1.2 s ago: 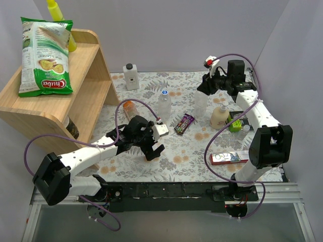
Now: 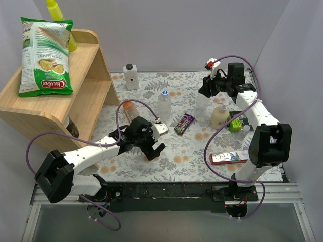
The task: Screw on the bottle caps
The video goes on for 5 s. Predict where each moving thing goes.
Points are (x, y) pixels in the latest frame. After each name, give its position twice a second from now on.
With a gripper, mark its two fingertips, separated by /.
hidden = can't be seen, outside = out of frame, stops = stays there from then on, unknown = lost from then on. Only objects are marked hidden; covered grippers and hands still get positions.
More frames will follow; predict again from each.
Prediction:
orange drink bottle: (133, 114) (133, 114) (133, 114) (133, 114) (134, 120) (139, 117) (145, 109) (150, 109) (152, 109) (153, 109) (155, 110)
robot's left gripper: (151, 140)/(160, 155) (138, 129)/(153, 136) (129, 120)/(146, 122) (130, 121)/(145, 121) (130, 125)/(141, 125) (130, 124)/(140, 128) (135, 117)/(143, 126) (141, 117)/(147, 128) (142, 116)/(148, 127) (143, 115)/(149, 126) (143, 114)/(150, 129)
robot's right gripper: (199, 91)/(204, 87) (198, 92)/(205, 85) (198, 90)/(206, 84) (198, 90)/(206, 84) (199, 89)/(207, 82) (194, 89)/(201, 82) (168, 88)/(169, 80) (165, 80)/(166, 74) (161, 84)/(164, 81) (160, 87)/(161, 86) (159, 86)/(160, 84)

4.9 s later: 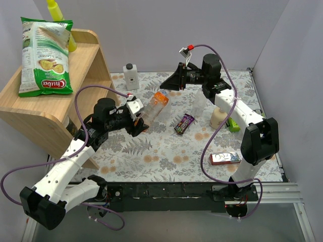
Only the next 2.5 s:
orange drink bottle: (154, 109) (159, 115) (166, 126) (172, 137) stops
robot's left gripper: (143, 116)/(149, 126) (143, 127)/(150, 145) (133, 137)/(141, 154) stops
robot's right gripper: (160, 86)/(161, 85) (158, 85)/(159, 82) (158, 111)/(158, 106) (162, 126)/(162, 120) stops

